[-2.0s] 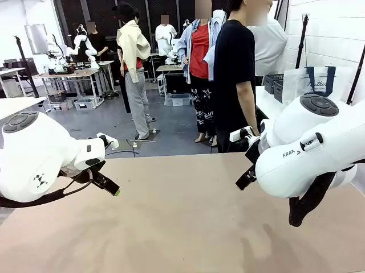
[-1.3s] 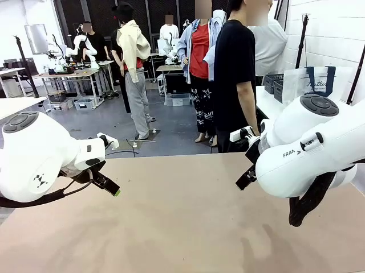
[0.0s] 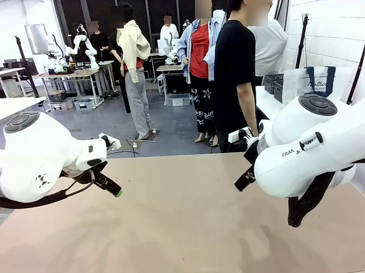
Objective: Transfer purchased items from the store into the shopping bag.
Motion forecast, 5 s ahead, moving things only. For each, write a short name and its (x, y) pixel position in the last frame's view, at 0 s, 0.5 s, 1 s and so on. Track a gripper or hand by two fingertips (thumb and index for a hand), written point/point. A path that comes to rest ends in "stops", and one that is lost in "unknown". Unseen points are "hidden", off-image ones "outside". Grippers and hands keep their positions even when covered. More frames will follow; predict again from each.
translucent shopping bag with navy handles: (315, 91) (315, 91) (315, 91) (315, 91) (315, 91) (307, 89) (299, 86) (270, 101) (219, 133) (194, 151) (188, 161)
hand on the left: (261, 147)/(259, 154) (259, 146)/(258, 154) (258, 142)/(258, 150) (281, 107)/(286, 113) (286, 85)/(293, 89) (277, 82)/(282, 89) (268, 80)/(271, 89) (239, 88)/(242, 98) (201, 106)/(202, 116) (183, 119)/(183, 129) (179, 129)/(177, 137)
hand on the right: outside outside outside outside outside outside (266, 93)/(270, 100) outside (214, 143)/(220, 158) (216, 143)/(221, 154) (221, 142)/(224, 149)
robot's left gripper: (120, 195)/(102, 184) (129, 195)/(113, 185) (125, 186)/(111, 176) (135, 191)/(121, 179) stops
robot's right gripper: (256, 176)/(238, 190) (244, 180)/(226, 194) (244, 167)/(226, 182) (247, 168)/(229, 182) (251, 168)/(233, 182) stops

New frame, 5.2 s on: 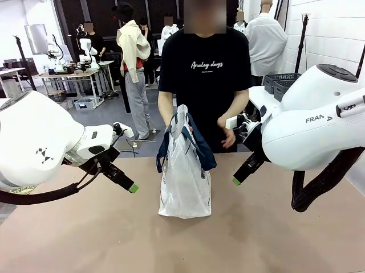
gray plastic basket: (299, 91) (299, 91) (299, 91) (299, 91) hidden hidden (299, 91) (300, 91) (303, 89) (312, 85) (312, 94)
brown spiral notebook: hidden hidden hidden hidden hidden hidden (298, 95) (298, 95) (301, 93) (310, 89) (309, 99)
hand on the left: (177, 133)/(175, 140) (203, 132)/(197, 140) (185, 135)/(181, 144) (196, 138)/(194, 147) (232, 145)/(231, 153) (254, 123)/(252, 131) (274, 106)/(271, 113) (278, 103)/(275, 111) (280, 101)/(276, 109) (279, 96)/(279, 106) (284, 83)/(289, 100)
hand on the right: (222, 142)/(225, 147) (246, 133)/(249, 141) (248, 134)/(251, 142) outside outside outside (280, 84)/(279, 93) (281, 83)/(282, 92) (283, 80)/(283, 91) (287, 76)/(287, 87) (284, 81)/(288, 88)
robot's left gripper: (136, 191)/(121, 178) (136, 191)/(121, 178) (136, 191)/(121, 178) (137, 192)/(122, 181) (143, 170)/(122, 168) (150, 130)/(128, 132) (154, 127)/(132, 129) (162, 129)/(140, 135) (171, 133)/(148, 140) stops
robot's right gripper: (252, 168)/(235, 182) (252, 168)/(235, 182) (252, 168)/(235, 182) (249, 168)/(231, 181) (247, 147)/(223, 154) (238, 99)/(213, 102) (233, 93)/(208, 96) (226, 97)/(200, 99) (212, 109)/(188, 109) (205, 115)/(181, 114) (202, 124)/(178, 123)

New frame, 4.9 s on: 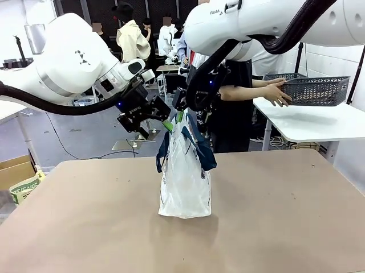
translucent shopping bag with navy handles: (185, 165) (185, 165) (185, 164) (184, 163) (184, 161) (182, 158) (181, 158) (182, 161) stops
gray plastic basket: (314, 91) (305, 107) (292, 125) (285, 144) (287, 162) (292, 176) (296, 181) stops
brown spiral notebook: (311, 96) (300, 112) (288, 130) (280, 149) (278, 165) (280, 178) (283, 183) (283, 183) (281, 178) (274, 155) (266, 133)
black stapler: hidden hidden hidden hidden (306, 173) (311, 179) (314, 184) stops
small red and white item: hidden hidden hidden hidden (294, 191) (299, 198) (303, 204) stops
hand on the left: (285, 82)/(291, 99) (275, 91)/(276, 108) (258, 102)/(258, 119) (250, 116)/(248, 133) (250, 132)/(246, 148) (250, 143)/(247, 160) (251, 145)/(248, 163) (252, 145)/(248, 163) (253, 142)/(250, 159) (253, 130)/(254, 145) (253, 117)/(258, 131)
hand on the right: (286, 79)/(290, 86) (278, 89)/(280, 96) (268, 100)/(271, 110) (262, 115)/(270, 125) (264, 129)/(274, 138) (265, 138)/(278, 147) (268, 129)/(282, 141) (277, 143)/(291, 153) (287, 172)/(303, 178) (293, 174)/(307, 179) (298, 176)/(311, 180)
robot's left gripper: (172, 130)/(150, 138) (179, 132)/(157, 139) (176, 138)/(161, 143) (166, 141)/(162, 142) (154, 142)/(153, 142) (142, 144)/(141, 144) (134, 146)/(133, 146) (141, 152)/(140, 152) stops
robot's right gripper: (203, 123)/(179, 122) (202, 130)/(178, 128) (198, 134)/(181, 133) (193, 136)/(189, 136) (208, 130)/(208, 130) (222, 134)/(222, 134) (228, 132)/(228, 132) (226, 138)/(226, 138) stops

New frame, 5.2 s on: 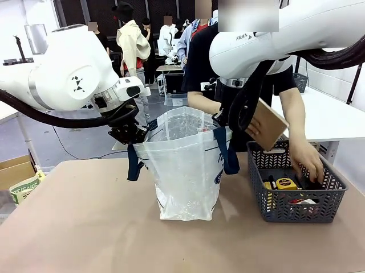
brown spiral notebook: (263, 123) (259, 105) (251, 105) (237, 102) (200, 82) (180, 94) (181, 117) (185, 154) (187, 184) stops
yellow tape measure: (286, 185) (286, 185) (285, 185) (282, 183) (283, 176) (297, 132) hidden hidden (188, 89) (176, 130) (185, 180)
black stapler: (314, 184) (311, 185) (294, 170) (273, 169) (274, 168) (285, 129) hidden hidden (193, 78) (172, 119) hidden
hand on the left: (253, 112)/(260, 125) (242, 98)/(249, 107) (238, 100)/(247, 107) (224, 97)/(227, 108) (192, 77)/(190, 86) (165, 88)/(156, 98) (168, 111)/(165, 127) (171, 111)/(167, 123) (171, 100)/(166, 108) (169, 84)/(167, 90) (172, 91)/(170, 99)
hand on the right: (301, 177)/(313, 181) (299, 188)/(317, 189) (287, 167)/(296, 180) (275, 176)/(290, 185) (277, 169)/(293, 179) (285, 121)/(294, 129) outside outside (193, 82)/(194, 82) (173, 119)/(182, 130) (166, 126)/(179, 134)

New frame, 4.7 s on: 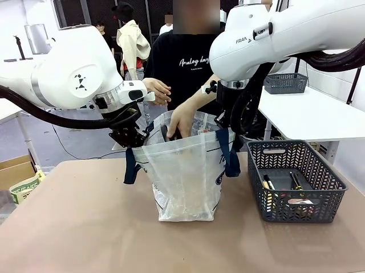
yellow tape measure: (178, 146) (190, 202) stops
yellow and black screwdriver: (298, 185) (298, 185) (298, 185) hidden hidden hidden (297, 145) (290, 128) (269, 116) (228, 115) (186, 113)
small red and white item: (301, 204) (301, 204) (301, 204) (301, 204) (302, 204) (302, 203) (299, 185) hidden hidden hidden (173, 135)
hand on the left: (170, 88)/(170, 94) (173, 92)/(170, 103) (221, 104)/(221, 111) (259, 149)/(265, 151) (297, 194)/(308, 191) (294, 195)/(306, 196) (291, 179)/(303, 183) (266, 133)/(273, 139) (239, 110)/(241, 117) (209, 120)/(206, 128) (179, 131)/(171, 139)
hand on the right: (169, 136)/(184, 142) (164, 119)/(176, 129) (255, 123)/(262, 131) (276, 154)/(286, 160) (297, 185)/(310, 189) (291, 181)/(303, 187) (291, 151)/(301, 157) (284, 132)/(293, 137) (264, 118)/(272, 125) (224, 114)/(231, 125) (185, 109)/(189, 125)

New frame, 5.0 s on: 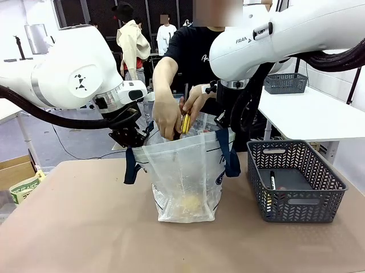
white marker with black cap: (273, 182) (273, 182) (273, 182) (275, 183) (277, 184) (283, 186) (301, 188) (302, 177) (277, 128) (195, 93) (185, 121)
yellow utility knife: (269, 200) (269, 200) (269, 200) (269, 199) (270, 197) (272, 194) (278, 184) hidden (251, 114) (171, 85) (168, 102)
white stick with blue cap: (269, 206) (269, 206) (269, 206) (270, 205) (271, 203) (273, 199) (277, 188) hidden (258, 115) (176, 93) (172, 115)
red-handled screwdriver: (281, 197) (281, 197) (281, 197) (282, 197) (282, 197) (285, 196) (297, 193) (300, 182) (280, 134) (193, 92) (182, 115)
hand on the left: (179, 131)/(171, 139) (179, 126)/(174, 138) (209, 98)/(206, 107) (233, 121)/(231, 129) (257, 158)/(253, 165) (276, 186)/(271, 192) (278, 178)/(274, 185) (285, 159)/(280, 164) (258, 119)/(253, 126) (182, 88)/(173, 97) (176, 106)/(168, 117)
hand on the right: (185, 109)/(189, 125) (179, 103)/(188, 130) (251, 136)/(261, 148) (270, 154)/(279, 162) (276, 170)/(284, 176) (283, 183)/(291, 188) (292, 189)/(308, 190) (296, 180)/(308, 182) (273, 131)/(281, 135) (191, 92)/(195, 100) (184, 117)/(188, 123)

